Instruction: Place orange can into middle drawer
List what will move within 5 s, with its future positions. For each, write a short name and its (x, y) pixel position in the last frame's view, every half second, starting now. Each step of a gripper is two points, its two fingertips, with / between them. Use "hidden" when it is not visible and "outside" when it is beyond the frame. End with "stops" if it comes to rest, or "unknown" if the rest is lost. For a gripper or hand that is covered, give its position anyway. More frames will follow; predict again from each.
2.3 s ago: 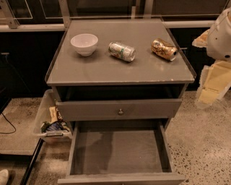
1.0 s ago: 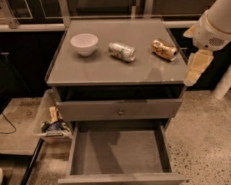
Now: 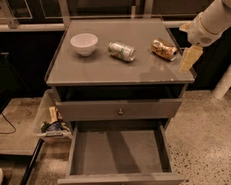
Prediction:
orange can: (165, 50) (165, 50) (165, 50) (164, 50) (163, 50) (161, 51) (159, 51) (159, 51) (161, 49) (163, 49) (167, 51)
robot gripper: (182, 71)/(180, 28) (173, 68)/(177, 32) (166, 68)/(174, 40) (162, 68)/(171, 46) (162, 65)/(170, 48) (162, 63)/(168, 49) (161, 64)/(167, 49) (162, 62)/(168, 49) (163, 60)/(169, 47) (166, 61)/(172, 47) (171, 62)/(176, 46)

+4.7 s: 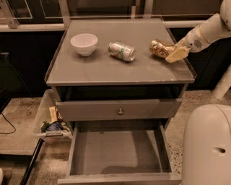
orange can: (164, 50) (170, 52) (179, 60) (184, 65) (182, 64) (182, 64) (189, 72) (184, 100) (179, 127) (167, 132) (156, 137)
robot gripper: (167, 61)/(173, 46) (175, 63)/(179, 47) (184, 71)/(188, 54) (189, 77)/(193, 59) (187, 76)/(191, 58) (188, 79)/(192, 57) (196, 89)/(200, 64) (191, 115)/(193, 91) (187, 141)/(186, 119) (175, 145)/(174, 124) (163, 149)/(162, 130)

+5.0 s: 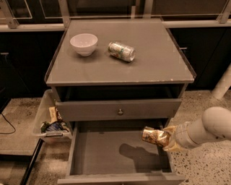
orange can: (156, 137) (144, 140) (135, 143) (134, 143) (131, 143) (128, 144) (127, 144) (127, 145) (126, 147) stops
robot gripper: (163, 149)/(162, 130) (151, 152)/(151, 133) (141, 154)/(141, 136) (140, 154)/(141, 137) (136, 153)/(138, 137) (133, 154)/(135, 138) (132, 154)/(133, 138) (133, 156)/(133, 138) (135, 162)/(134, 136) (138, 166)/(136, 134) (144, 169)/(141, 132)

